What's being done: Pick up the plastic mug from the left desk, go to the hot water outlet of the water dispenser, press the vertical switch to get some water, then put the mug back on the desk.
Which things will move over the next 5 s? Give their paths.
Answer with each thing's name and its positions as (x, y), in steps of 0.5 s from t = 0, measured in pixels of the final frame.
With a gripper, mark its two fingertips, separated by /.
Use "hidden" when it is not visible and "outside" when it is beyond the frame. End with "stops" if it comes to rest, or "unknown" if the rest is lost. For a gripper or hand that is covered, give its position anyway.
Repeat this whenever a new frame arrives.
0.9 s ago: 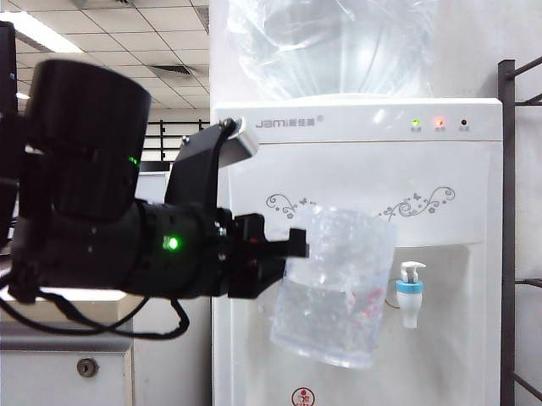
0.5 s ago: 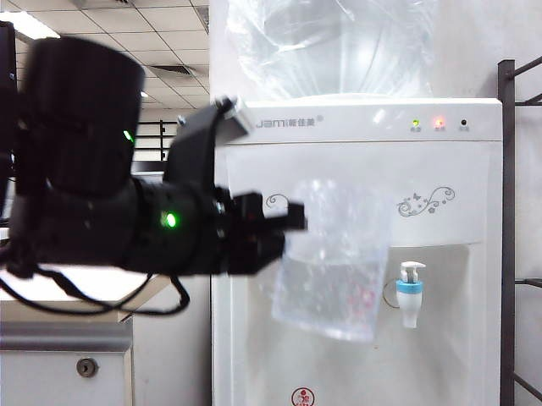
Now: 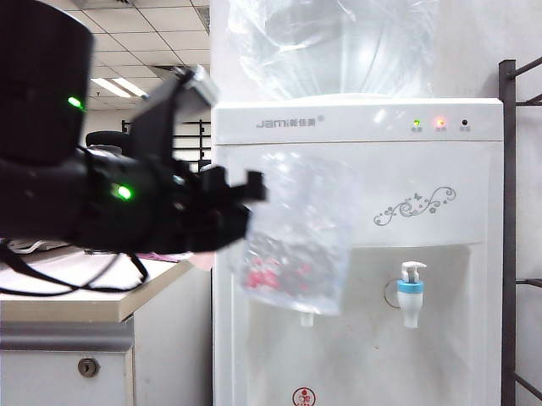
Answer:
clear plastic mug: (296, 233) (228, 184) (128, 184) (92, 193) (97, 241) (98, 241) (108, 240) stops
robot's left gripper: (257, 221)/(259, 221) (189, 182)/(191, 182) (67, 183)/(70, 182) (55, 187)/(57, 187) (61, 238)/(63, 238) (61, 239)/(63, 238) (42, 245)/(81, 246) (42, 245)/(81, 247) (22, 250)/(63, 249) outside/(23, 200) outside

